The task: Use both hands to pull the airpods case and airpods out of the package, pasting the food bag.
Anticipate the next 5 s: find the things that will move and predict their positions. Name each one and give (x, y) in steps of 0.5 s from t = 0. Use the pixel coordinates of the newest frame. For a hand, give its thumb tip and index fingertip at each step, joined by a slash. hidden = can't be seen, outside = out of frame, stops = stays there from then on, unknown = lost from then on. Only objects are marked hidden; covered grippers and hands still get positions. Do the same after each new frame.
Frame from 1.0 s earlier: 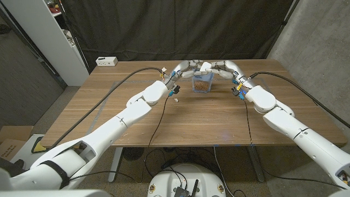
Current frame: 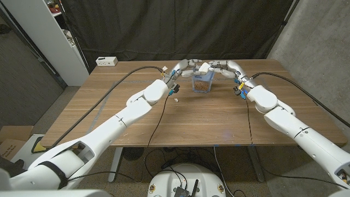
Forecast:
white AirPods case: (205, 68) (203, 75) (199, 83) (192, 91) (184, 98) (181, 103) stops
left robot hand: (202, 73)/(202, 61) (199, 78)/(201, 68) (195, 85)/(197, 76) (189, 92)/(189, 87) (181, 100)/(182, 96) (178, 104)/(180, 102) (177, 106)/(179, 105) (177, 106)/(179, 106) (177, 105)/(180, 106) (177, 103)/(182, 106) (178, 102)/(184, 105)

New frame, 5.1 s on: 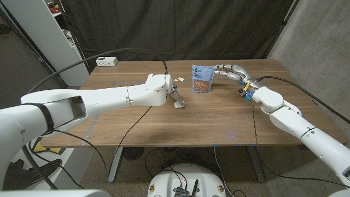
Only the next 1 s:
left robot hand: (178, 102)/(184, 105) (178, 101)/(182, 103) (179, 92)/(181, 90)

